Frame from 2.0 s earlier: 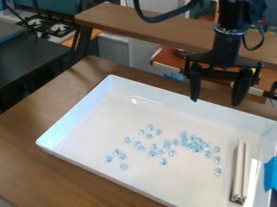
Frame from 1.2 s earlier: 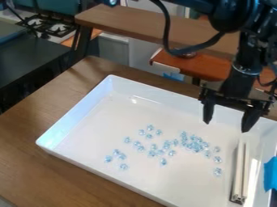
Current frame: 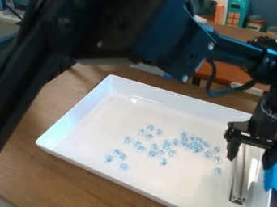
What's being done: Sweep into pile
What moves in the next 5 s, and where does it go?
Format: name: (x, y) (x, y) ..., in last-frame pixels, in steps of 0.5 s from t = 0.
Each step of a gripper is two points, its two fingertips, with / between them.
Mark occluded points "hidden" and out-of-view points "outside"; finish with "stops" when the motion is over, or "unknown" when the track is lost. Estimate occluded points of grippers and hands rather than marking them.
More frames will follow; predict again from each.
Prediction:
silver metal bar: (241, 172) (241, 172) (236, 171) (223, 169) (207, 162) (180, 155) (137, 139) (93, 126) (76, 123) (135, 119) (189, 129)
blue glass beads: (168, 147) (168, 147) (168, 147) (167, 147) (163, 146) (151, 144) (128, 138) (97, 132) (88, 134) stops
black robot gripper: (231, 160)/(266, 169) (226, 170)/(256, 178) (225, 172)/(244, 177) (212, 169)/(231, 175) (197, 162)/(215, 167) (172, 154)/(189, 160) (132, 137)/(145, 143) (89, 121)/(103, 129) (71, 118)/(85, 126) (129, 113)/(144, 120) (180, 127)/(197, 133)

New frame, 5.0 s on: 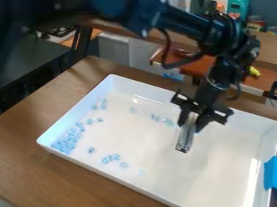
silver metal bar: (189, 129) (185, 131) (181, 132) (133, 116) (115, 109) (135, 105) (168, 141) (143, 148) (116, 143) (97, 132) (120, 128)
blue glass beads: (88, 135) (88, 134) (89, 133) (86, 132) (84, 130) (84, 130) (84, 130) (84, 130) (83, 129) (81, 129) (80, 129)
black robot gripper: (180, 127)/(197, 133) (177, 128)/(192, 133) (173, 130)/(188, 133) (125, 115)/(139, 118) (107, 110)/(121, 113) (128, 105)/(143, 108) (160, 139)/(176, 145) (137, 144)/(152, 150) (110, 139)/(124, 145) (92, 127)/(106, 133) (116, 124)/(129, 130)

